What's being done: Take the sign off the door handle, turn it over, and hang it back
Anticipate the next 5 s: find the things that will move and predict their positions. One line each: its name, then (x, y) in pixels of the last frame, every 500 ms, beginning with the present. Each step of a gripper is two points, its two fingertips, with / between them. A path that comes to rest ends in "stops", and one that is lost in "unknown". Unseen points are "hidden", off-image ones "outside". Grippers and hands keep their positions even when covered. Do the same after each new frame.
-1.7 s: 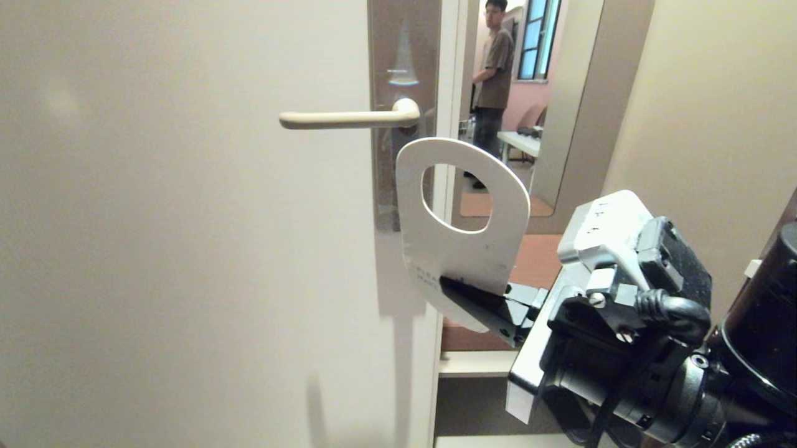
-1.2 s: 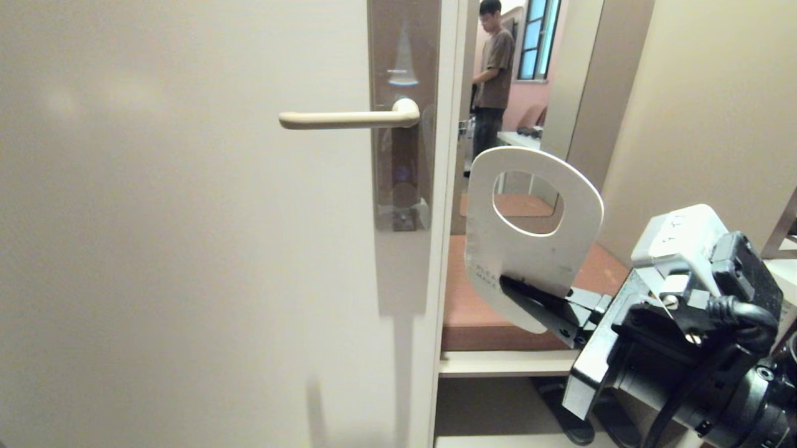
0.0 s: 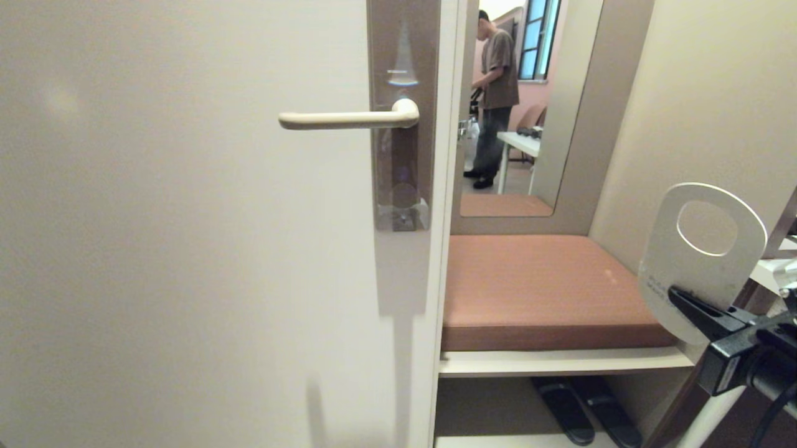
white door hanger sign: (700, 264) (740, 341) (776, 410) (789, 427) (788, 443) stops
robot's right gripper: (670, 284)/(672, 284) (743, 365)/(745, 364) (774, 443)/(776, 442) outside outside stops

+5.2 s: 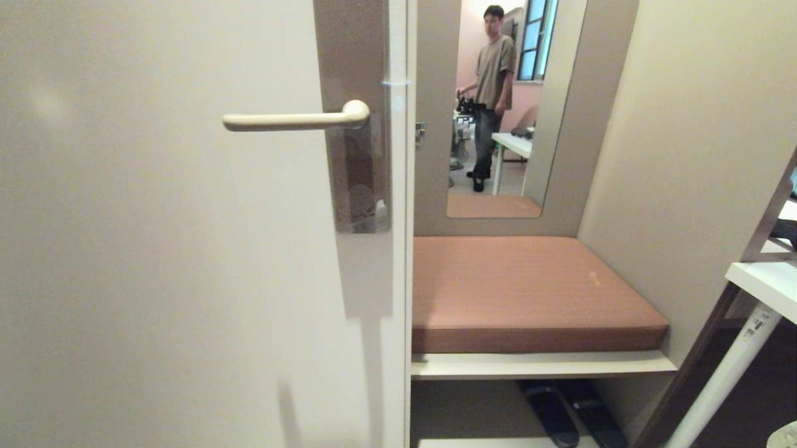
white door hanger sign: (786, 441) (786, 441) (786, 441) (786, 441) (786, 441) (792, 443) hidden hidden hidden (782, 207) (770, 200)
robot's left gripper: outside outside outside outside outside outside outside (2, 441)/(4, 442) (51, 346)/(51, 348) (183, 286)/(183, 287) (254, 279)/(254, 280)
robot's right gripper: outside outside outside outside outside outside outside outside outside outside (796, 215)/(795, 213)

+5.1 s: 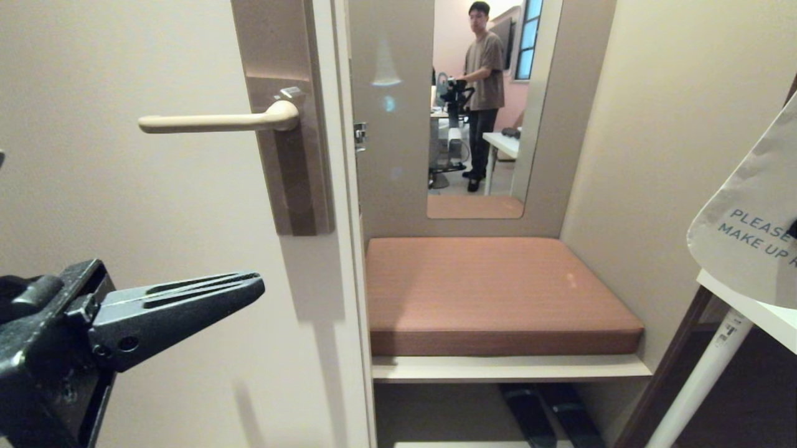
white door hanger sign: (768, 199) (745, 193) (723, 186) (699, 183) (673, 189) (647, 194) (625, 185) (604, 174) (586, 169) (582, 177) (583, 189)
robot's left gripper: (261, 280)/(262, 281) (307, 300)/(308, 301) (340, 314)/(341, 316) (354, 306)/(355, 308) (388, 325)/(390, 330) (398, 291)/(435, 352) (429, 278)/(490, 365) (447, 273)/(522, 367) (462, 264)/(543, 355) (473, 275)/(558, 372) (488, 286)/(580, 397)
robot's right gripper: (792, 214)/(791, 213) (766, 248)/(764, 246) (709, 254)/(707, 252) (654, 272)/(651, 269) (610, 275)/(608, 273) (594, 272)/(592, 269) (573, 272)/(572, 270) (551, 256)/(549, 254) (530, 260)/(529, 257) (525, 272)/(523, 269) (527, 296)/(525, 293)

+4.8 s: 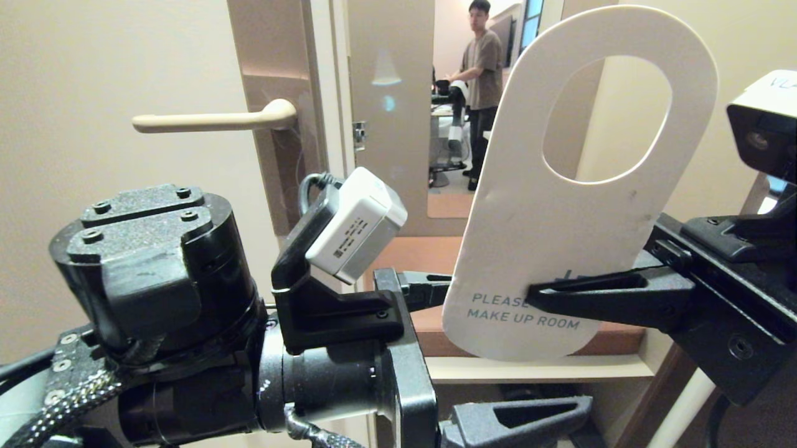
white door hanger sign: (580, 182) (586, 199) (589, 209) (590, 214) (595, 221) (588, 223) (568, 220) (551, 220) (514, 218) (451, 210) (433, 205)
robot's left gripper: (485, 284)/(576, 392) (490, 288)/(585, 402) (496, 288)/(595, 407) (497, 287)/(597, 408) (513, 301)/(569, 367) (537, 329)/(539, 332) (536, 327)/(538, 330) (535, 328)/(538, 331) (511, 326)/(514, 329) (459, 314)/(461, 316) (449, 309)/(451, 312)
robot's right gripper: (525, 282)/(523, 279) (528, 313)/(526, 309) (531, 316)/(529, 313) (531, 320)/(529, 316) (530, 329)/(528, 325) (525, 331)/(523, 327) (526, 337)/(519, 324) (541, 379)/(499, 284) (552, 394)/(502, 269) (573, 412)/(517, 274) (582, 391)/(538, 287)

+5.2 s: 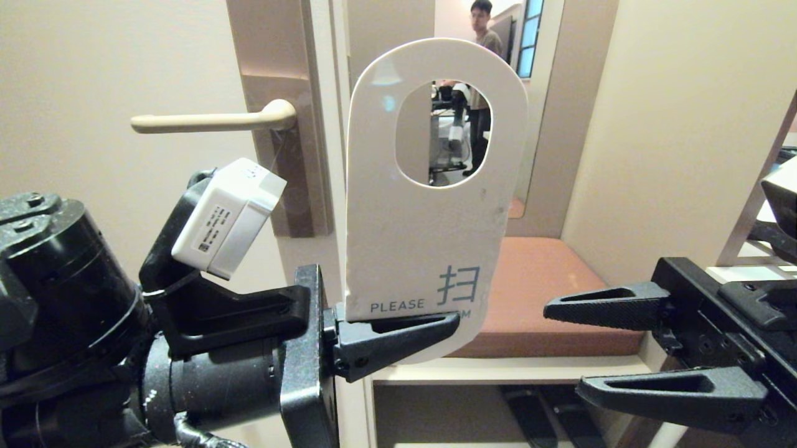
white door hanger sign: (431, 203) (428, 202) (421, 202) (404, 202) (389, 203) (380, 199) (366, 195) (349, 193) (332, 190) (326, 184) (291, 179)
robot's left gripper: (448, 310)/(450, 313) (446, 312)/(448, 315) (444, 311)/(446, 314) (432, 315)/(434, 317) (418, 308)/(420, 310) (408, 297)/(409, 299) (404, 293)/(406, 295) (386, 286)/(387, 288) (373, 289)/(374, 291) (371, 288)/(373, 290) (360, 275)/(361, 277)
robot's right gripper: (575, 372)/(544, 300) (555, 321)/(554, 319) (576, 290)/(576, 289) (654, 297)/(654, 296) (691, 349)/(692, 348) (738, 390)/(739, 389) outside outside outside stops

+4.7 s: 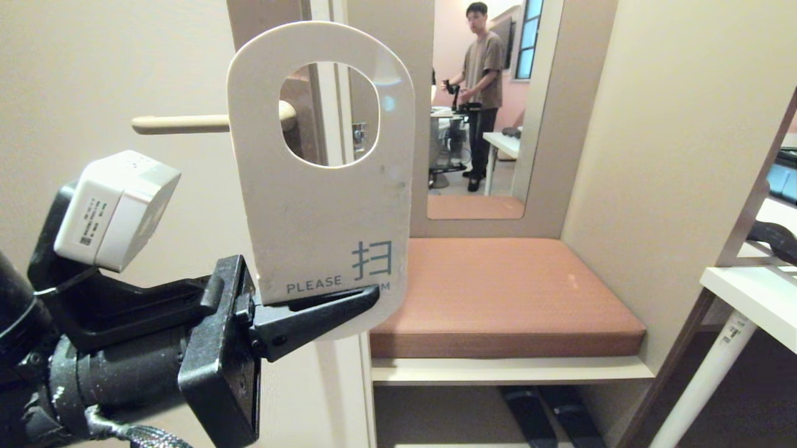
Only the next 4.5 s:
white door hanger sign: (324, 182) (262, 176) (201, 171) (141, 167) (110, 179) (93, 185) (81, 189) (96, 180) (109, 171) (121, 174)
robot's left gripper: (370, 284)/(371, 286) (333, 256)/(334, 258) (269, 246)/(270, 248) (217, 241)/(219, 242) (174, 239)/(176, 240) (143, 243)/(145, 243) (135, 244)/(137, 244) (139, 232)/(141, 232) (147, 223)/(149, 223) (154, 225)/(156, 225)

